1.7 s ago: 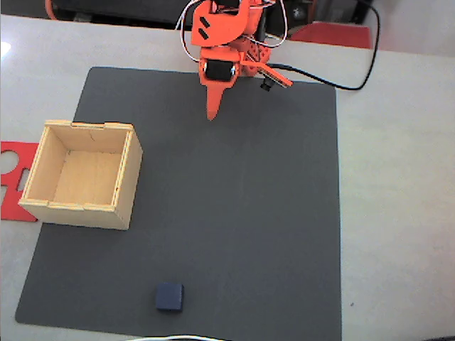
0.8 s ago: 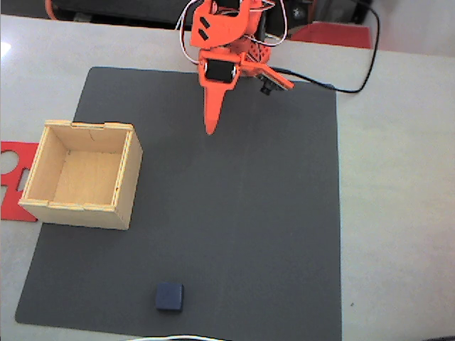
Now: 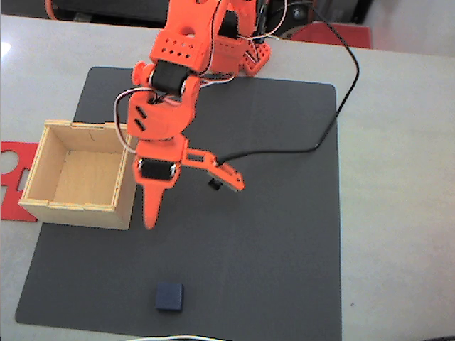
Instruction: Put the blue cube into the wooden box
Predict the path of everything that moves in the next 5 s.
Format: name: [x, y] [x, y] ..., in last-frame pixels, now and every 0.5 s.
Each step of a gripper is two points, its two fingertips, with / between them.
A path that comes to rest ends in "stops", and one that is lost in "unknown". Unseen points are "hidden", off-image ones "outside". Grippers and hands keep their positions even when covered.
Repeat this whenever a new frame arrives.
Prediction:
dark blue cube: [170, 297] [170, 297] [170, 297] [170, 297] [170, 297] [170, 297] [170, 297] [169, 299] [167, 291] [166, 283] [166, 283]
gripper: [156, 211]/[152, 226] [149, 258]/[146, 276] [171, 275]/[172, 297] [152, 266]/[139, 291] [165, 288]/[152, 315] [167, 278]/[151, 306] [159, 275]/[140, 303] [159, 289]/[140, 316] [169, 293]/[166, 301] [166, 257]/[166, 257] [174, 252]/[155, 288]

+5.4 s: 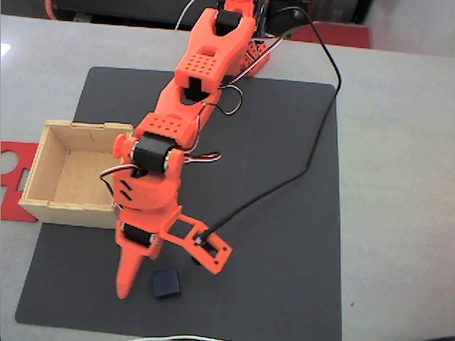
dark blue cube: [166, 283] [166, 283] [168, 293] [169, 302] [171, 312] [171, 313] [171, 313] [169, 306] [167, 297] [165, 288] [164, 286]
gripper: [152, 262]/[125, 300] [159, 259]/[131, 293] [166, 236]/[134, 275] [157, 267]/[122, 310] [186, 297]/outside [164, 321]/outside [159, 319]/outside [162, 295]/[139, 338] [168, 240]/[136, 283] [163, 290]/[129, 334] [153, 302]/outside

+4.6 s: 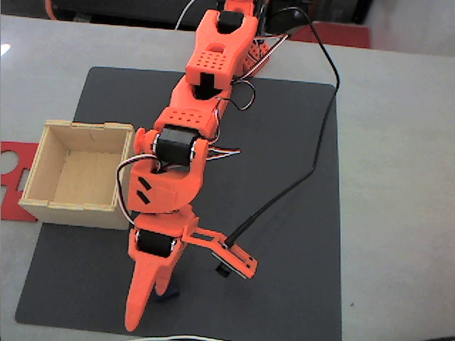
dark blue cube: [164, 286] [164, 286] [164, 286] [170, 295] [171, 297] [171, 297] [173, 297] [179, 296] stops
gripper: [160, 295]/[130, 339] [153, 302]/outside [137, 276]/[101, 317] [162, 283]/[140, 330] [169, 278]/[153, 327] [148, 296]/outside [150, 304]/outside [166, 290]/[155, 338] [166, 283]/[157, 332] [153, 310]/outside [189, 322]/outside

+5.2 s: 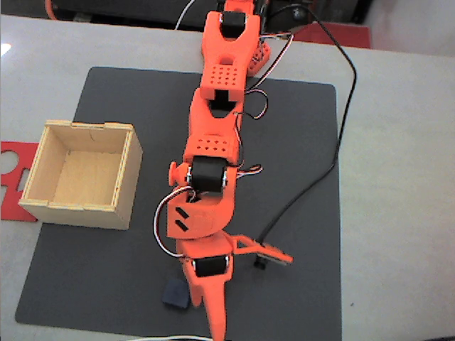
dark blue cube: [177, 293] [171, 291] [171, 291] [171, 291] [169, 283] [164, 265] [164, 262] [164, 268] [164, 268] [148, 257] [137, 211]
gripper: [196, 309]/outside [179, 274]/[186, 321] [151, 255]/[149, 301] [173, 308]/outside [159, 284]/[159, 329] [148, 237]/[141, 282] [167, 236]/[166, 285] [160, 263]/[163, 286] [160, 263]/[162, 277] [143, 255]/[143, 269] [134, 208]/[127, 222]

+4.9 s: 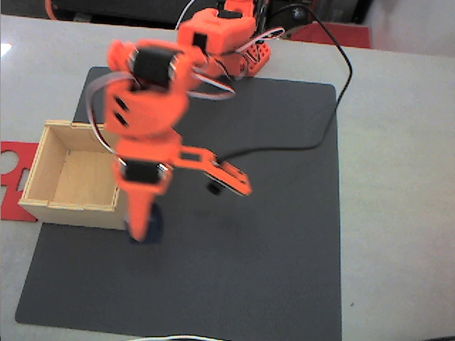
dark blue cube: [144, 223] [109, 164] [62, 128] [60, 139] [69, 161] [77, 176] [77, 182] stops
gripper: [146, 220]/[142, 235] [113, 161]/[101, 173] [58, 115]/[42, 123] [70, 145]/[56, 155] [75, 157]/[62, 168] [80, 164]/[61, 180] [74, 165]/[74, 165] [74, 103]/[74, 103] outside [193, 34]/[193, 34] [221, 114]/[221, 114]

